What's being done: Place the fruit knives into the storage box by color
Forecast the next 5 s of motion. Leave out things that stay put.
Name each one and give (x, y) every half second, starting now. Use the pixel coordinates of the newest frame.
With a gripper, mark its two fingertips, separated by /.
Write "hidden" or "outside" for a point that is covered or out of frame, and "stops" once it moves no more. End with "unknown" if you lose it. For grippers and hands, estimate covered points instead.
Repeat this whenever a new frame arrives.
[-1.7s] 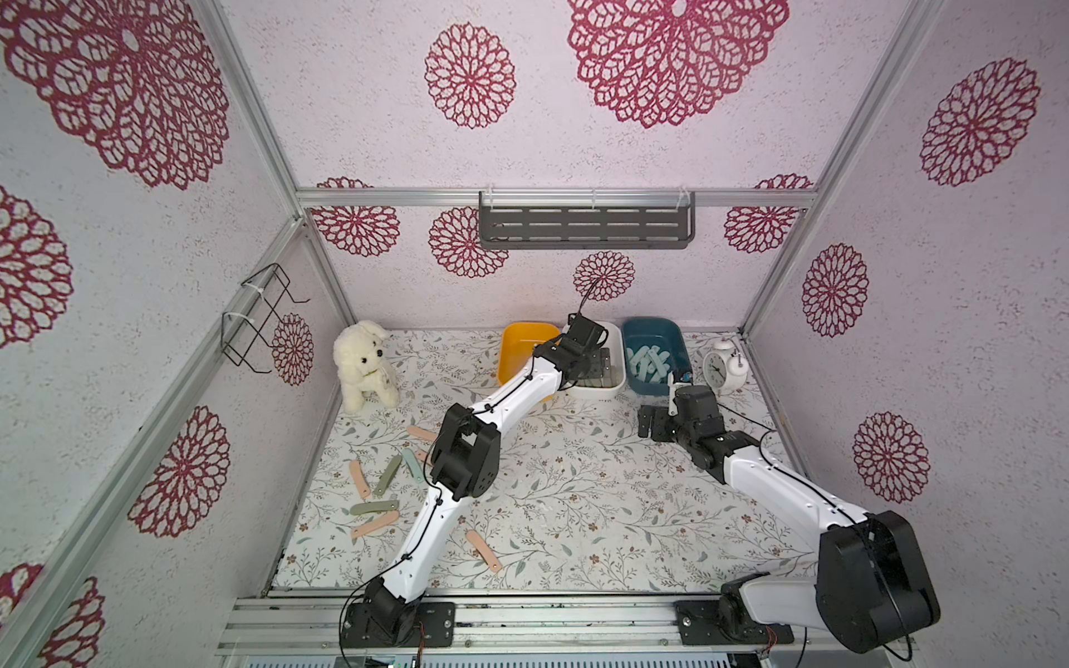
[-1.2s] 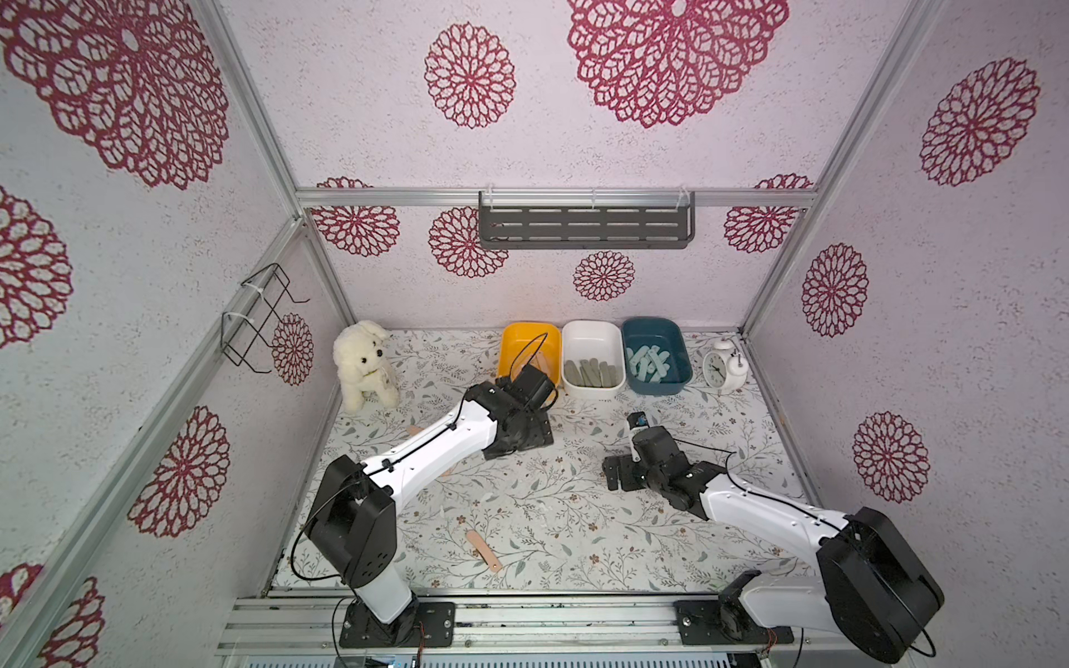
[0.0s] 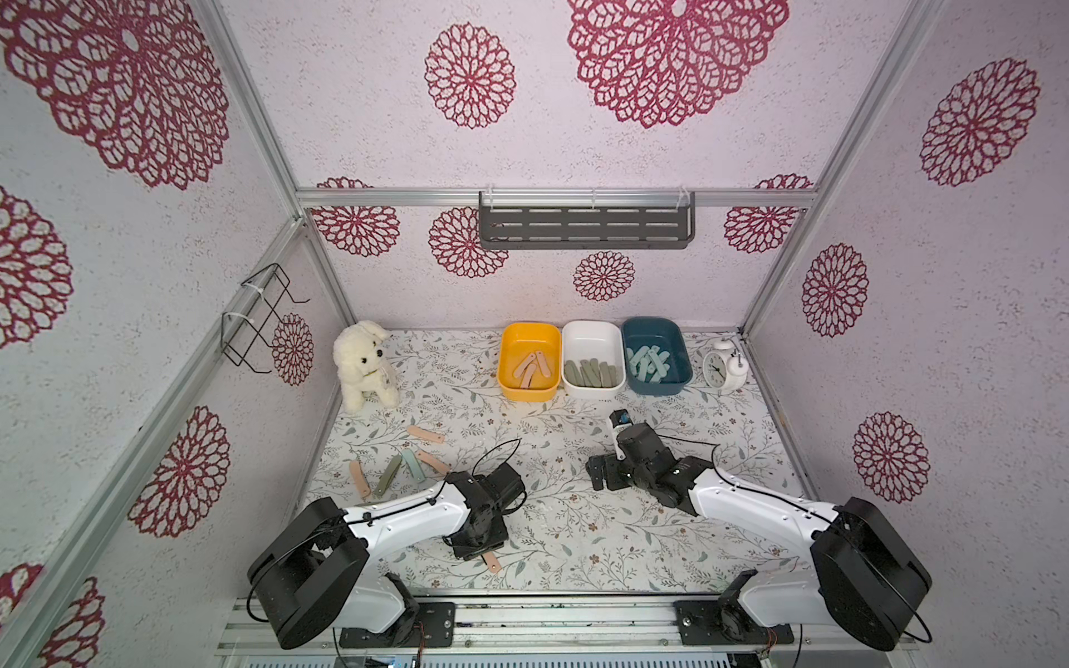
pink fruit knife: (486, 553) (494, 513) (508, 421) (521, 379) stops
pink fruit knife: (426, 434) (426, 434) hidden hidden hidden (426, 434) (426, 434) (426, 434) (435, 425) (481, 391) (521, 363)
robot's left gripper: (476, 551)/(492, 545) (487, 528)/(497, 525) (500, 415)/(509, 413) (517, 363)/(525, 362) (512, 370)/(534, 368) (460, 377)/(493, 363) (408, 438)/(428, 422) (419, 437)/(432, 426) (424, 434)/(431, 429) (481, 379)/(489, 375) (514, 358)/(521, 356)
robot's right gripper: (587, 467)/(626, 459) (582, 454)/(621, 447) (580, 438)/(619, 431) (581, 434)/(620, 428) (579, 430)/(617, 425) (540, 437)/(574, 425) (486, 462)/(517, 443) (488, 460)/(519, 441) (499, 453)/(531, 436) (515, 440)/(548, 426) (546, 439)/(579, 430)

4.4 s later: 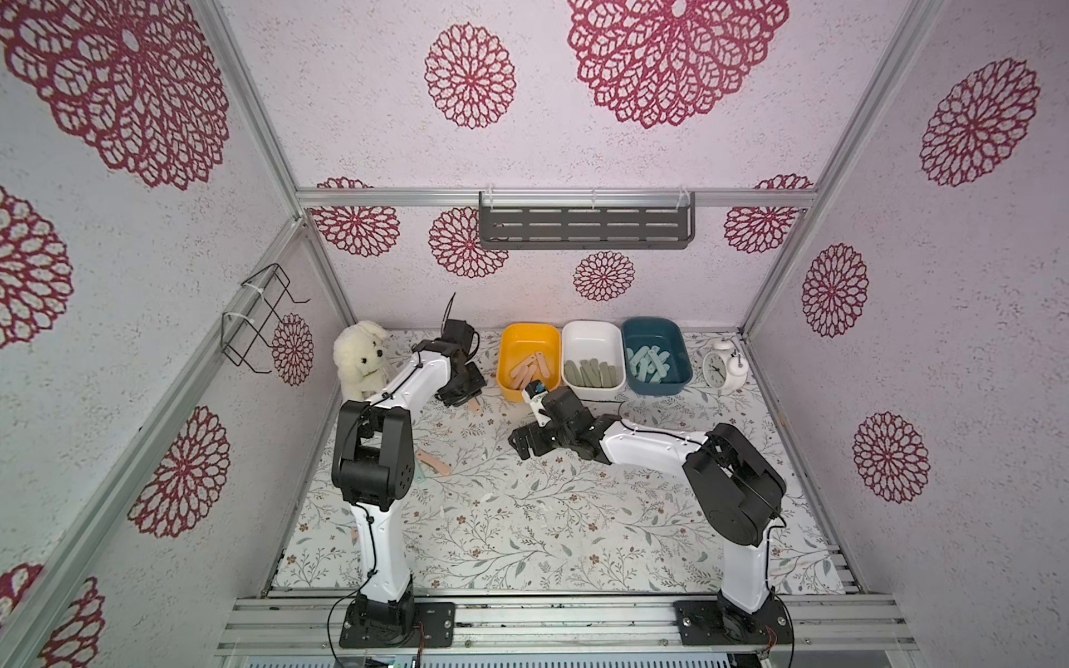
pink fruit knife: (471, 399) (521, 361) (519, 372) (516, 374) (516, 371) (516, 371) (516, 371) (516, 371) (516, 371) hidden (516, 371)
pink fruit knife: (434, 463) hidden hidden hidden (434, 463) (437, 461) (443, 456) (459, 463) (478, 441) (521, 389) (536, 375)
robot's left gripper: (465, 399)/(472, 395) (511, 351)/(519, 349) (511, 364)/(525, 362) (481, 377)/(519, 367) (419, 419)/(460, 400) (403, 429)/(442, 406) (388, 428)/(424, 401) (397, 435)/(432, 408) (397, 425)/(432, 398) (417, 412)/(453, 388) (407, 420)/(445, 398)
robot's right gripper: (510, 441)/(542, 426) (545, 442)/(579, 431) (543, 437)/(577, 427) (515, 439)/(539, 427) (445, 473)/(461, 456) (436, 470)/(449, 456) (451, 465)/(458, 458) (465, 465)/(473, 459) (484, 437)/(492, 432) (521, 379)/(530, 376) (535, 368)/(548, 364)

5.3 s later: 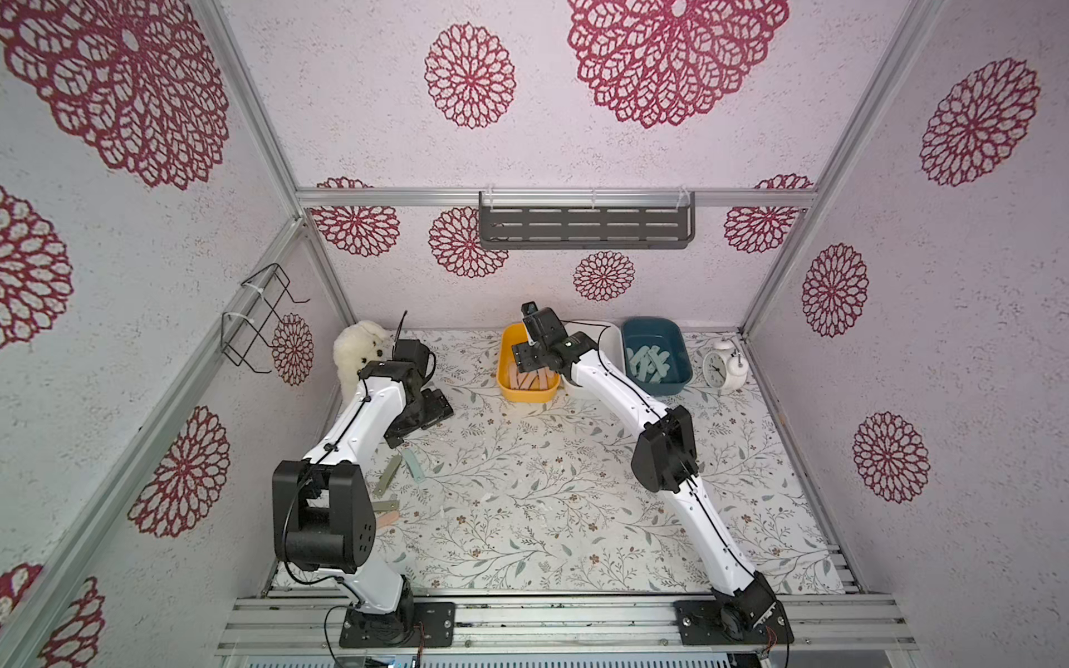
pink fruit knife: (516, 371) hidden hidden (516, 371) (516, 371) (516, 371) hidden hidden hidden hidden (494, 369)
pink fruit knife: (536, 377) hidden hidden (536, 374) (536, 374) (536, 374) hidden hidden hidden hidden (515, 371)
light blue fruit knife: (413, 463) (413, 463) (413, 463) (414, 463) (450, 447) (494, 414) hidden hidden hidden (575, 361) (627, 374)
yellow storage box: (529, 361) (529, 361) (529, 361) (529, 361) (529, 361) (530, 361) (532, 362) (530, 362) (518, 359) (507, 359) (506, 359)
white storage box: (593, 357) (593, 357) (593, 357) (593, 357) (593, 357) (593, 357) (593, 357) (593, 357) (577, 359) stops
teal storage box: (656, 356) (656, 356) (656, 356) (656, 356) (656, 356) (656, 356) (656, 356) (655, 356) (639, 360) stops
robot's left gripper: (402, 439)/(441, 418) (406, 464)/(435, 447) (399, 463)/(423, 446) (410, 472)/(423, 462) (432, 466)/(441, 461) (503, 403)/(512, 399) (576, 367)/(585, 364) (554, 372)/(563, 369) (539, 370)/(548, 367) (561, 355)/(570, 352) (630, 363)/(637, 362)
robot's right gripper: (517, 356)/(545, 348) (515, 382)/(551, 364) (539, 393)/(577, 377) (540, 395)/(576, 379) (544, 399)/(581, 384) (582, 422)/(619, 416) (640, 376)/(674, 387) (622, 358)/(647, 365) (596, 367)/(612, 369) (609, 368)/(634, 372) (689, 384)/(713, 398)

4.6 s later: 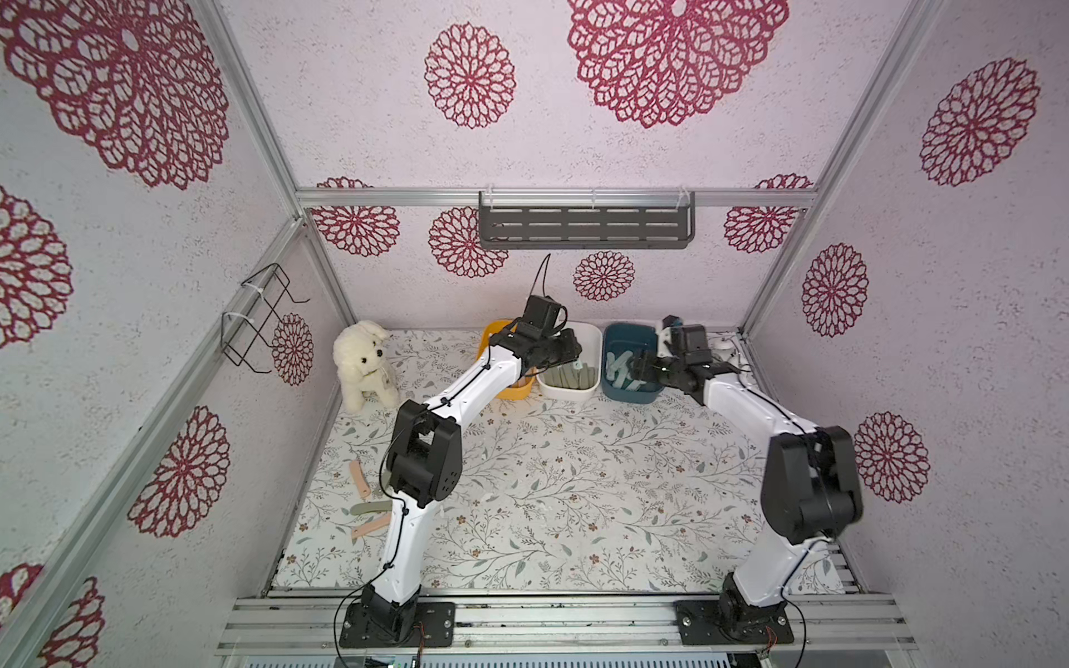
light blue fruit knife: (575, 361) (635, 376) stops
olive green fruit knife: (388, 474) (388, 474) (388, 474) hidden hidden (388, 474) (389, 475) (396, 476) (408, 477) (426, 475) (465, 466)
robot's left gripper: (572, 352)/(580, 349) (629, 367)/(638, 365) (603, 364)/(636, 357) (477, 381)/(517, 364) (385, 473)/(420, 446) (380, 472)/(409, 440) (375, 486)/(402, 454) (392, 486)/(417, 454) (406, 483)/(423, 464) (409, 484)/(422, 473) (458, 473)/(468, 468)
robot's right gripper: (627, 363)/(652, 369) (690, 387)/(714, 402) (663, 390)/(693, 405) (558, 433)/(593, 429) (529, 442)/(563, 432) (534, 441)/(568, 432) (537, 445)/(571, 436) (539, 445)/(572, 437) (538, 443)/(571, 435) (538, 438)/(572, 430) (572, 420)/(609, 416)

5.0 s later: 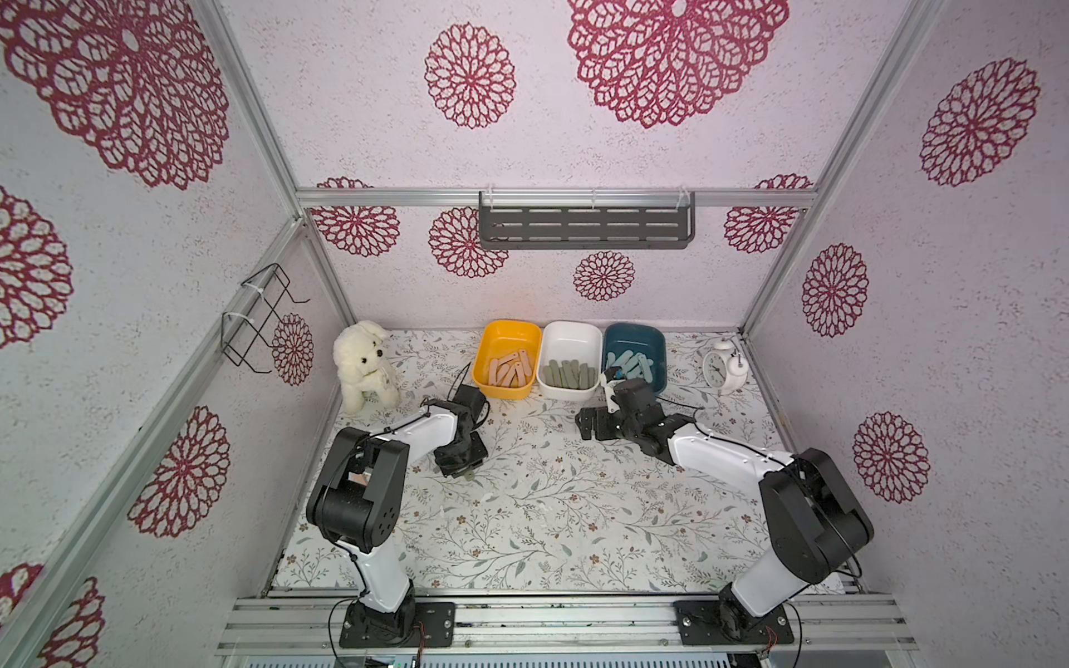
olive green fruit knife: (468, 466) (501, 466) (501, 466) (505, 462) (509, 459) (519, 440) (531, 411) (548, 391) (569, 378) (573, 376) hidden
robot's left gripper: (463, 473)/(472, 468) (482, 467)/(507, 458) (421, 454)/(457, 432) (413, 463)/(449, 439) (414, 462)/(449, 438) (413, 462)/(448, 438) (415, 459)/(450, 435) (416, 459)/(451, 435) (403, 461)/(440, 437) (360, 500)/(392, 466) (353, 499)/(372, 474)
robot's right gripper: (575, 420)/(612, 416) (560, 438)/(596, 432) (495, 445)/(518, 437) (491, 459)/(508, 451) (501, 460)/(511, 456) (508, 446)/(518, 442) (517, 431)/(526, 427) (556, 349)/(567, 348) (566, 367)/(586, 364) (542, 366)/(578, 358) (509, 384)/(546, 371)

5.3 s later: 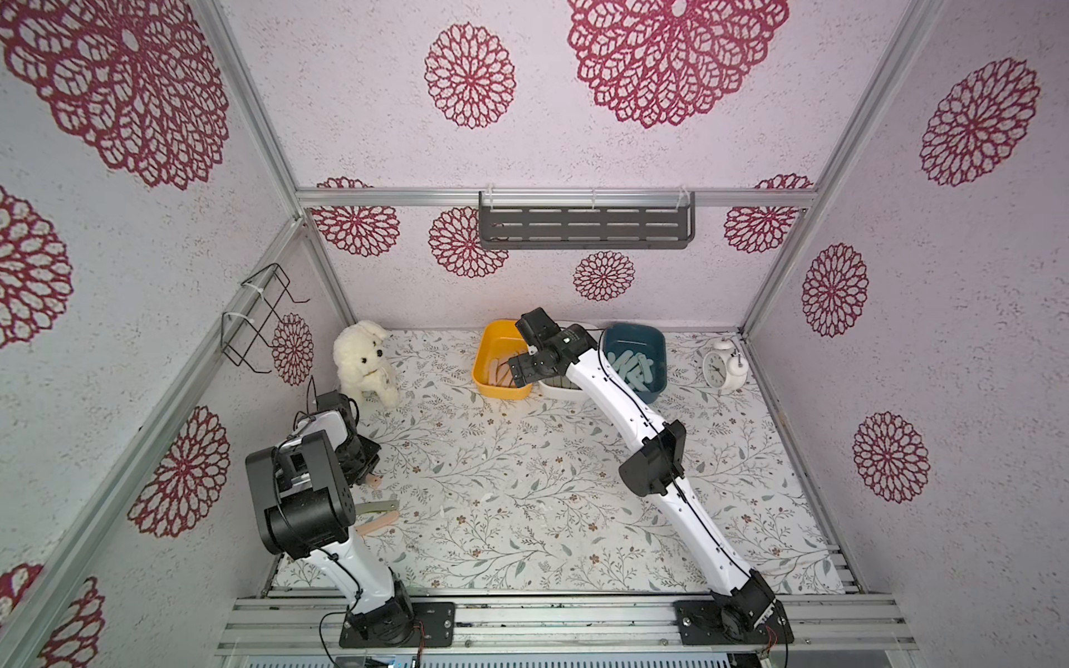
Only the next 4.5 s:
pink fruit knife: (366, 476) (414, 466) (452, 451) (477, 412) (497, 374) stops
robot's left gripper: (363, 482)/(370, 472) (406, 469)/(413, 463) (457, 460)/(465, 456) (467, 398)/(476, 396) (492, 370)/(501, 369) (474, 377)/(510, 369) (411, 455)/(452, 433) (362, 525)/(388, 486) (374, 512)/(393, 484) (387, 497)/(394, 487)
robot's right gripper: (517, 375)/(555, 364) (533, 365)/(571, 355) (580, 331)/(620, 327) (554, 347)/(593, 338) (567, 353)/(605, 344) (554, 382)/(590, 367) (529, 457)/(561, 436) (513, 460)/(540, 439) (519, 452)/(545, 433) (518, 451)/(545, 433)

